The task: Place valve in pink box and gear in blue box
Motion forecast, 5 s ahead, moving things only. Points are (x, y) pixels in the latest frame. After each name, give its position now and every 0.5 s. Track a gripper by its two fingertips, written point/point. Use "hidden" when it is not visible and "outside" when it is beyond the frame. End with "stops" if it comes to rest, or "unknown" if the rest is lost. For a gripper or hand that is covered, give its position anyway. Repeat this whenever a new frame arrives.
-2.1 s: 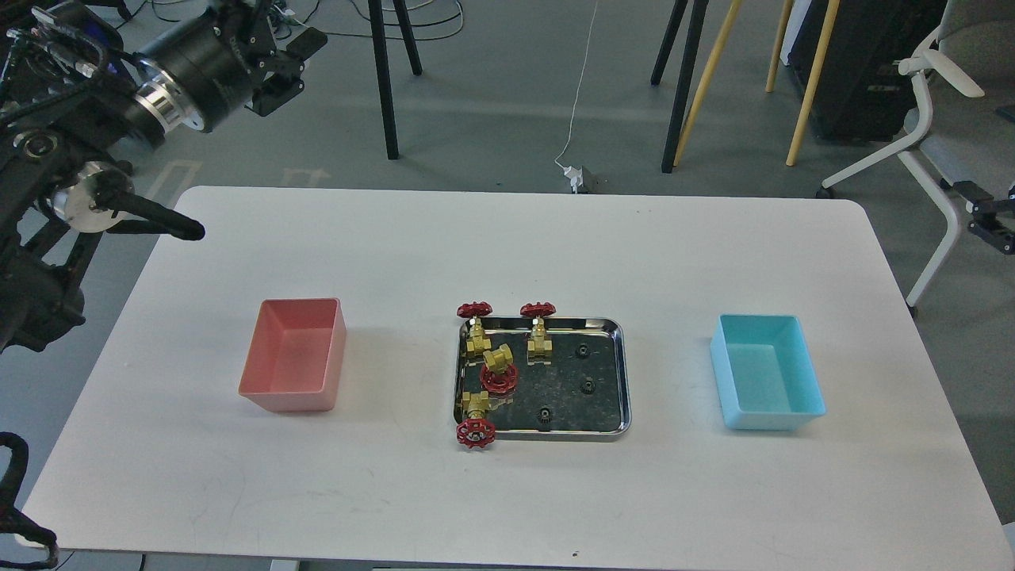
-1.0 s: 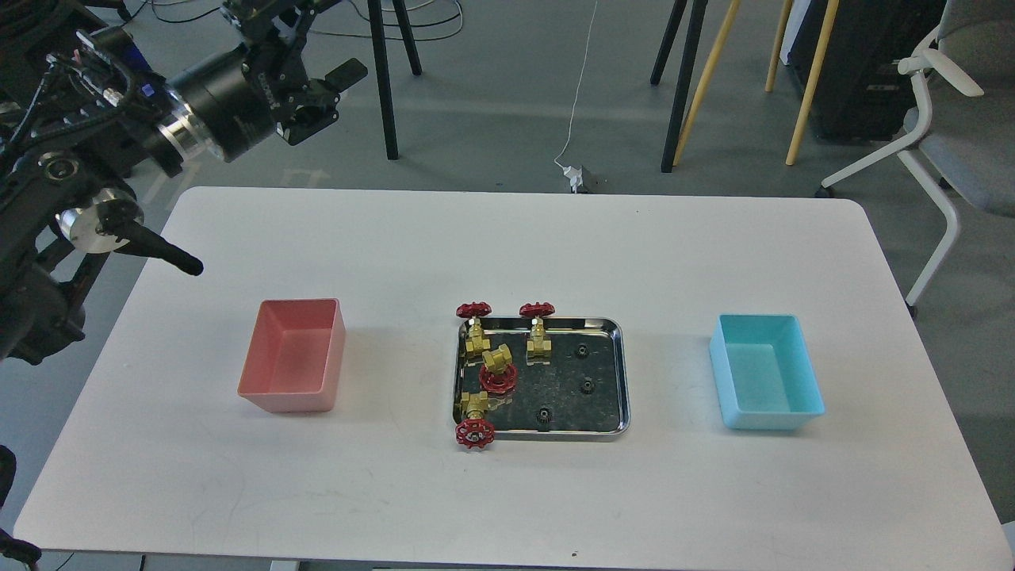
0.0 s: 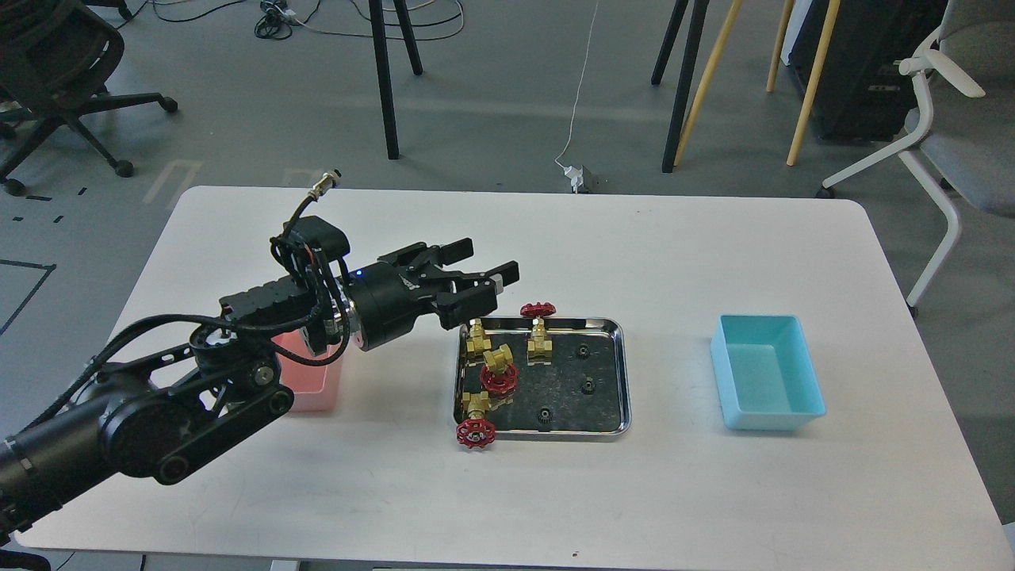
brass valve with red handwheel: (500, 371) (500, 371) (500, 370) (500, 368) (491, 355) (443, 302) (310, 286) (294, 313) (287, 335) (281, 354) (281, 354)
robot's left gripper: (510, 274)/(467, 254) (506, 357)/(465, 328) (513, 369)/(477, 343) (507, 359)/(487, 344) (504, 359)/(493, 351) (435, 285)/(423, 281) (298, 270)/(284, 269) (288, 305)/(248, 305) (252, 196)/(224, 229) outside outside
robot's right gripper: outside outside outside outside outside outside outside outside outside/(991, 146) (674, 189)/(713, 201) (559, 358)/(598, 324)

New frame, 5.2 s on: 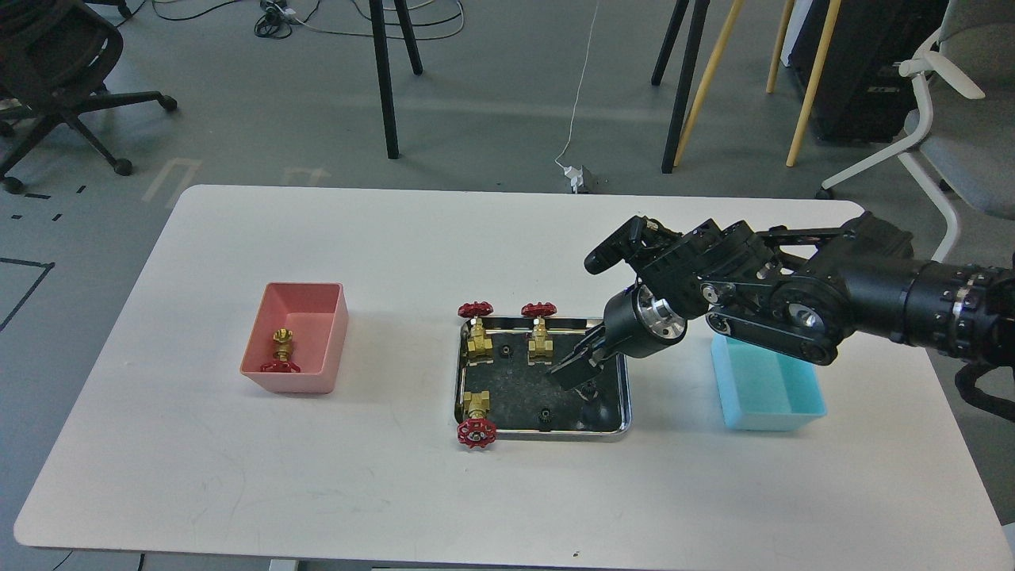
small black gear: (587, 385) hidden hidden hidden (587, 385) (587, 385) (589, 386) (572, 338) (600, 291) (764, 332) (779, 361)
robot's right gripper: (549, 384)/(587, 346) (563, 413)/(593, 379) (570, 403)/(597, 371) (578, 397)/(600, 368) (586, 382)/(599, 364) (587, 381)/(597, 366) (593, 378)/(599, 369) (586, 355)/(586, 355) (577, 295)/(577, 294) (766, 327)/(766, 327) (766, 359)/(794, 349)

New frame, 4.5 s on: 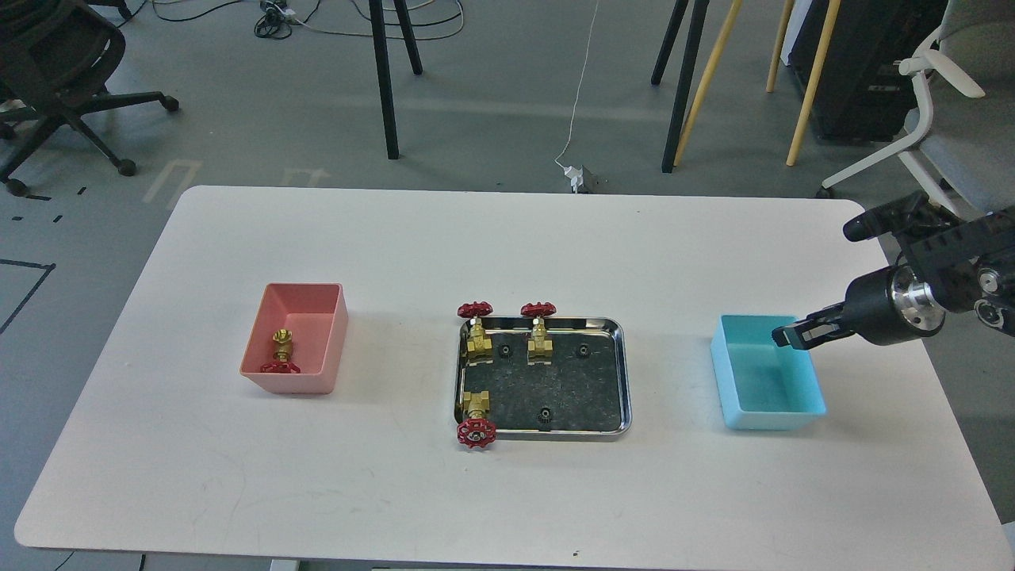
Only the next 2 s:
small black gear: (780, 336) (779, 363) (774, 378) stops
robot's right gripper: (776, 334)/(777, 334) (764, 360)/(797, 348) (727, 233)/(774, 230) outside/(850, 15) outside/(805, 40)

